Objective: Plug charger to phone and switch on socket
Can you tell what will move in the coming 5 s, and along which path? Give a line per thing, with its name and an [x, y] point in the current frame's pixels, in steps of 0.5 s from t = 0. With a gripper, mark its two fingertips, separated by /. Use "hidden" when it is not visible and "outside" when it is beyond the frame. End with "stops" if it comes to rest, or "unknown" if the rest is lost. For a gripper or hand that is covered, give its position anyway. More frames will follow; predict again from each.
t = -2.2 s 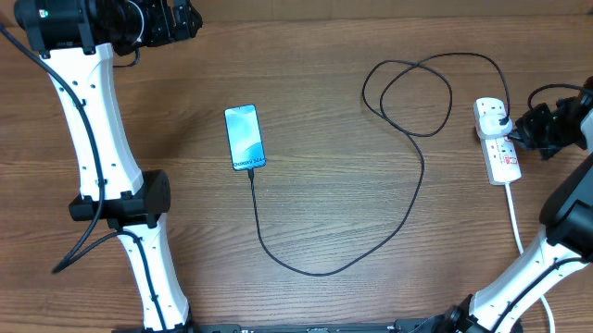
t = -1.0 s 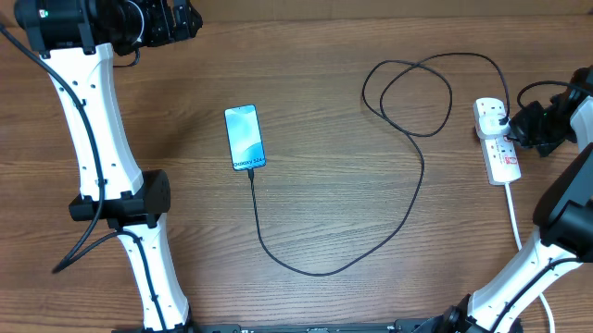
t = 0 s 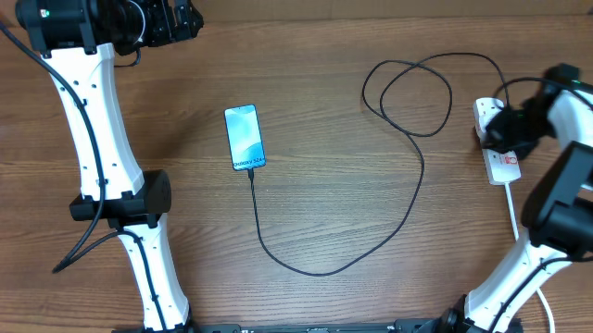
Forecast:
robot's right gripper: [475, 146]/[475, 146] [459, 139]/[459, 139] [460, 136]/[460, 136] [481, 126]/[481, 126] [535, 142]/[535, 142] [529, 141]/[529, 141] [557, 117]/[557, 117] [510, 93]/[515, 95] [433, 143]/[481, 125] [432, 145]/[481, 128] [439, 110]/[493, 88]

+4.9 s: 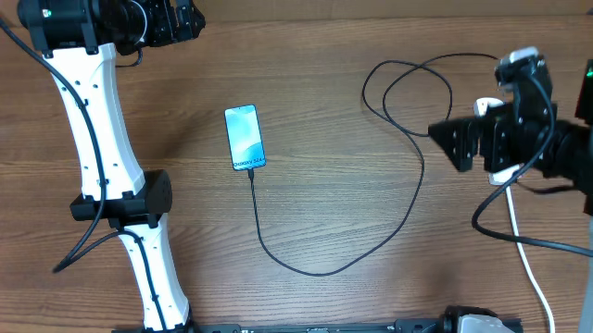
robot's left gripper: [157, 34]/[202, 21] [157, 34]/[202, 21] [157, 34]/[202, 21] [157, 34]/[202, 21] [157, 34]/[202, 21] [157, 34]/[202, 21] [157, 34]/[202, 21] [157, 34]/[202, 21] [164, 34]/[209, 22] [185, 84]/[235, 75] [156, 128]/[207, 119]
robot's right gripper: [435, 127]/[486, 107] [451, 100]/[513, 83] [421, 151]/[479, 134] [411, 182]/[464, 165] [401, 197]/[449, 180] stops

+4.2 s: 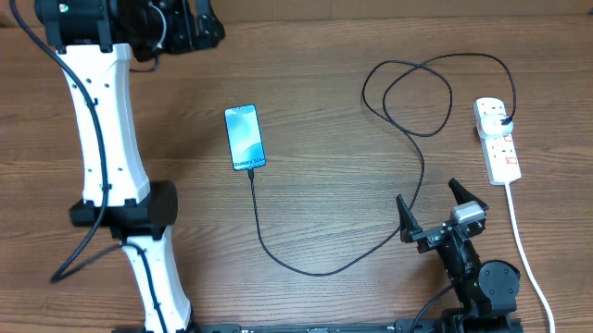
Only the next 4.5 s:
robot's left gripper: [178, 47]/[225, 35] [170, 103]/[223, 95] [150, 132]/[199, 124] [149, 136]/[202, 142] [152, 165]/[207, 177] [162, 189]/[213, 201] stops

